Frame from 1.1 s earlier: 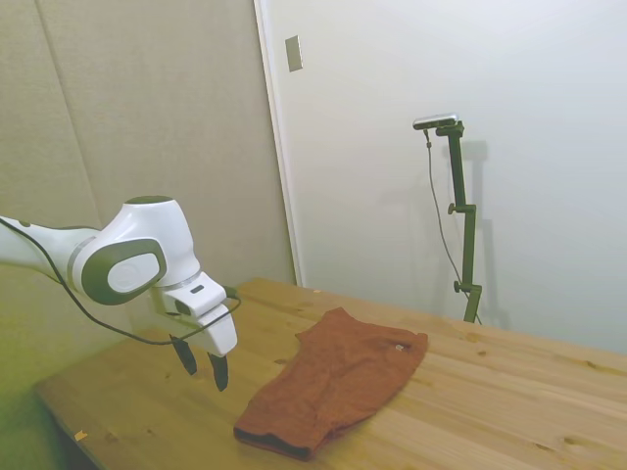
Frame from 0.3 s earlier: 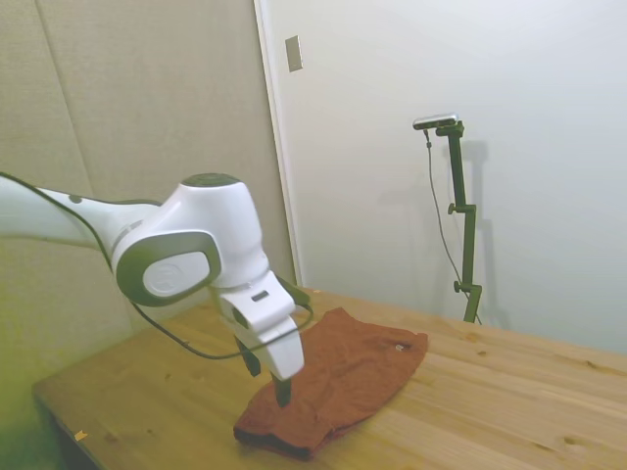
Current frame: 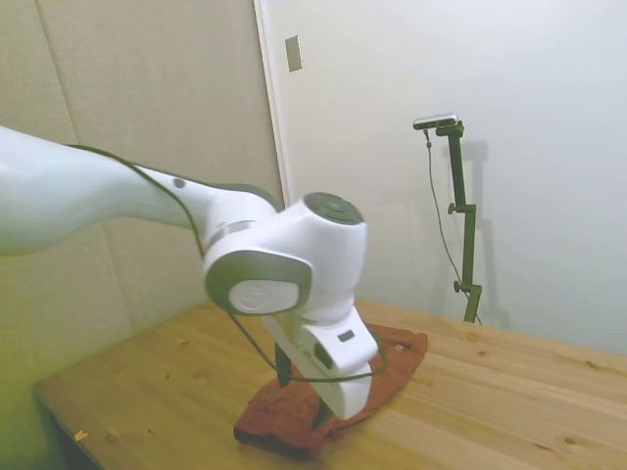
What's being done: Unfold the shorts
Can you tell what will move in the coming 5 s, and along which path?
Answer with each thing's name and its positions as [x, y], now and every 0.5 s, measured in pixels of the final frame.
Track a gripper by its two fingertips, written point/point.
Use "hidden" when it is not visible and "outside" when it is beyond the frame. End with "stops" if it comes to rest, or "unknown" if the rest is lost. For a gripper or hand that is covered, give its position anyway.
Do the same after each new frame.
rust-orange shorts: [331, 380] [331, 380] [331, 380] [331, 380] [329, 380] [325, 380] [316, 380] [306, 378] [295, 376] [295, 377] [301, 380]
gripper: [317, 428]/[287, 388] [351, 451]/[323, 408] [328, 444]/[300, 402] [318, 445]/[295, 409] [310, 432]/[300, 417] [290, 399]/[289, 398] [258, 355]/[258, 355] [235, 345]/[235, 345] [220, 341]/[214, 339] [227, 337]/[209, 331] [223, 330]/[194, 320]

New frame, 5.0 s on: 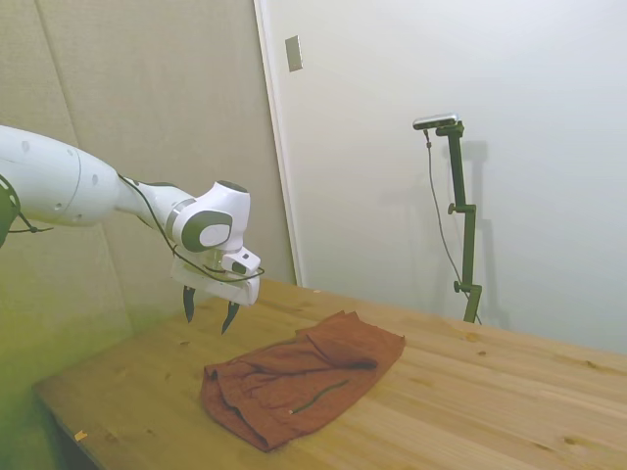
rust-orange shorts: [301, 380] [301, 380] [301, 380] [301, 380] [301, 380] [301, 380] [301, 380] [302, 377] [298, 371] [294, 366] [292, 363]
gripper: [223, 330]/[194, 320] [290, 318]/[261, 304] [375, 360]/[353, 336] [375, 370]/[366, 344] [361, 365]/[355, 346] [363, 372]/[360, 362] [358, 360]/[358, 360] [334, 312]/[334, 312] [310, 289]/[310, 289] [285, 282]/[285, 282] [274, 288]/[274, 288]

